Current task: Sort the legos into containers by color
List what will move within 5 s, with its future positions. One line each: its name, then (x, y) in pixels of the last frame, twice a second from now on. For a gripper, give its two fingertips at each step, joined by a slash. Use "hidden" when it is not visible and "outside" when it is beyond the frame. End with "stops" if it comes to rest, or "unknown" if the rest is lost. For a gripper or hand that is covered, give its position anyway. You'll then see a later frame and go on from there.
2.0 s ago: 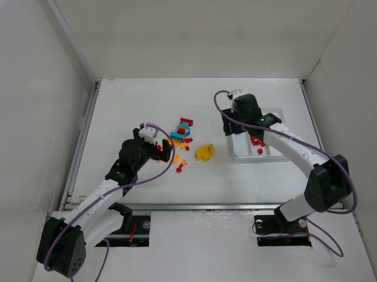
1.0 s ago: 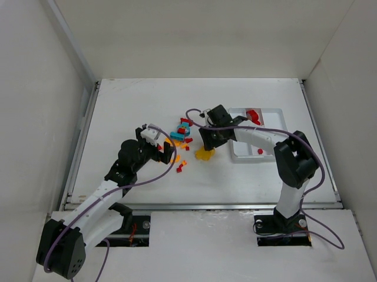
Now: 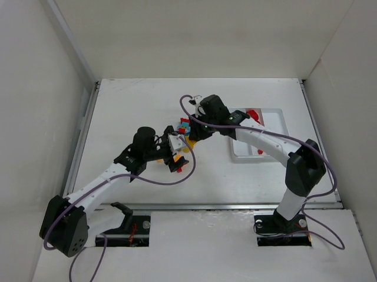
long yellow brick: (193, 140) hidden hidden (266, 116) (270, 124) (275, 132) hidden hidden hidden hidden hidden
rounded yellow brick: (188, 145) (187, 146) (185, 146) (184, 146) (185, 145) (187, 139) (190, 137) (191, 140) (195, 138) (199, 133) (198, 134)
square yellow brick: (186, 149) hidden hidden hidden hidden hidden (184, 139) (184, 141) (188, 139) (192, 135) (190, 136)
robot's left gripper: (181, 140)/(189, 161) (178, 132)/(189, 151) (182, 138)/(188, 151) (179, 140)/(186, 152) (180, 137)/(187, 149) (186, 132)/(192, 146) (194, 129)/(197, 145) (194, 126)/(198, 148) (190, 136)/(191, 141) (187, 127)/(192, 149) (188, 129)/(192, 146)
robot's right gripper: (190, 138)/(193, 136) (185, 139)/(189, 138) (186, 138)/(190, 137) (255, 114)/(259, 115) (269, 124)/(284, 129) (218, 115)/(232, 106) (192, 142)/(191, 133) (187, 142)/(186, 139) (190, 139)/(190, 137) (195, 134)/(195, 132) (193, 137)/(192, 134)

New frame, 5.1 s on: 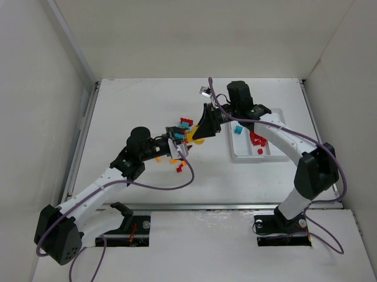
rounded yellow brick: (197, 135) (195, 136) (238, 115) hidden hidden hidden (277, 116) (277, 116) (277, 116) (277, 116) hidden
square yellow brick: (190, 137) (188, 138) (187, 138) (187, 137) (186, 136) (185, 136) (184, 135) (184, 136) (183, 135) hidden (273, 131)
robot's left gripper: (188, 129)/(192, 144) (190, 134)/(191, 141) (189, 134)/(191, 141) (188, 133)/(190, 141) (188, 133)/(190, 140) (187, 130)/(189, 137) (187, 129)/(189, 136) (186, 130)/(188, 137) (186, 131)/(188, 138) (179, 123)/(190, 145) (153, 142)/(173, 152)
robot's right gripper: (192, 137)/(192, 135) (190, 139)/(190, 137) (222, 115)/(226, 115) (266, 109)/(275, 111) (236, 105)/(254, 102) (186, 133)/(189, 128) (184, 134)/(184, 128) (195, 128)/(196, 122) (178, 140)/(178, 136) (198, 125)/(201, 124) (272, 128)/(279, 130)

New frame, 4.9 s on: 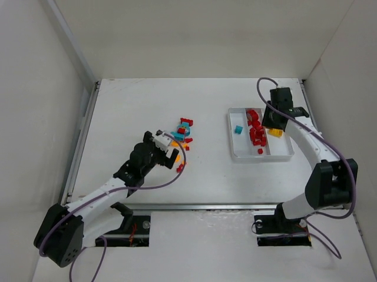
square yellow brick: (273, 129) (275, 139) (275, 139) (275, 139) (275, 139) (275, 139) (275, 139) hidden (275, 139) (275, 139) hidden
robot's left gripper: (158, 140)/(176, 152) (145, 144)/(166, 150) (136, 144)/(158, 146) (128, 147)/(150, 144) (124, 149)/(145, 144) (123, 149)/(144, 143) (121, 150)/(142, 144) (122, 149)/(143, 144) (125, 150)/(146, 146) (127, 150)/(148, 147) (128, 150)/(149, 148)
robot's right gripper: (266, 123)/(273, 125) (268, 132)/(287, 137) (194, 146)/(210, 135) (177, 155)/(188, 147) (170, 162)/(182, 151) (170, 162)/(178, 153) (168, 163)/(172, 159) (171, 156)/(172, 154) (261, 121)/(263, 121) (273, 134)/(286, 141) (201, 135)/(215, 129)

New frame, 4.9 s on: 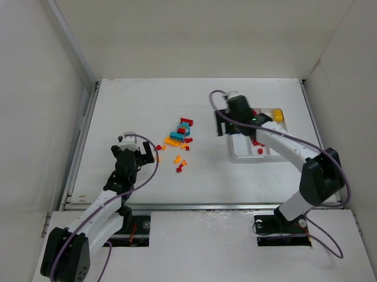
curved orange piece: (177, 159) hidden hidden hidden (177, 159) (185, 152) (198, 138) (211, 125) (247, 128) (271, 144) (271, 145)
robot's left gripper: (128, 150)/(149, 148) (128, 150)/(149, 148) (128, 150)/(149, 147) (128, 149)/(150, 147) (128, 149)/(149, 147) (128, 149)/(150, 147) (128, 149)/(150, 147) (130, 139)/(152, 139) (166, 137)/(164, 156) (168, 156)/(159, 170) (166, 159)/(159, 168)
robot's right gripper: (217, 130)/(233, 127) (172, 160)/(184, 151) (172, 164)/(181, 157) (173, 164)/(181, 157) (176, 161)/(177, 160) (171, 163)/(179, 156) (172, 157)/(175, 155) (185, 144)/(187, 143) (265, 124)/(267, 124) (268, 135)/(281, 138) (264, 128)/(277, 131)

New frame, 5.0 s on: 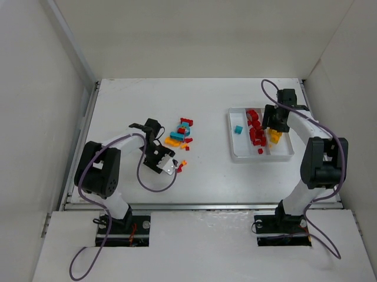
small orange brick: hidden hidden hidden (187, 123) (187, 127) (187, 129) (188, 128) (216, 121) (260, 112) hidden hidden
robot's left gripper: (166, 159)/(159, 168) (160, 157)/(159, 159) (179, 116)/(179, 118) (188, 116)/(188, 119) (188, 128)/(188, 131) (189, 130)/(189, 133) (189, 130)/(189, 133) (185, 114)/(191, 140) (151, 124)/(171, 134) (142, 135)/(163, 143) (131, 143)/(153, 146)
robot's right gripper: (264, 128)/(277, 131) (263, 124)/(276, 126) (238, 116)/(250, 112) (192, 123)/(194, 115) (188, 133)/(189, 126) (188, 133)/(189, 128) (187, 130)/(187, 130) (195, 117)/(195, 117) (272, 124)/(272, 124) (268, 128)/(281, 130) (186, 140)/(197, 133)

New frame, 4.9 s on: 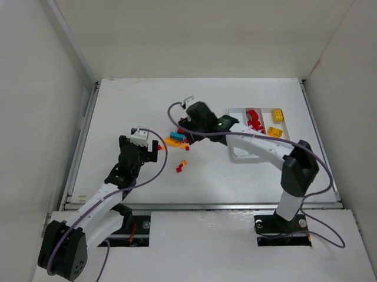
round bright orange piece: (184, 163) (184, 163) hidden hidden (274, 131) (278, 137) (282, 143) (286, 148) stops
robot's left gripper: (132, 143)/(154, 146) (124, 141)/(146, 141) (124, 139)/(147, 140) (123, 139)/(146, 140) (124, 139)/(146, 140) (123, 139)/(146, 140) (122, 139)/(145, 140) (121, 139)/(145, 140) (122, 139)/(145, 140) (122, 138)/(145, 140) (130, 141)/(152, 145)
robot's right gripper: (189, 136)/(201, 129) (180, 158)/(187, 154) (182, 165)/(187, 161) (185, 160)/(187, 159) (260, 122)/(263, 122) (266, 128)/(281, 130) (178, 144)/(188, 136) (181, 149)/(189, 144) (182, 147)/(187, 144) (243, 118)/(250, 119) (275, 134)/(286, 140)

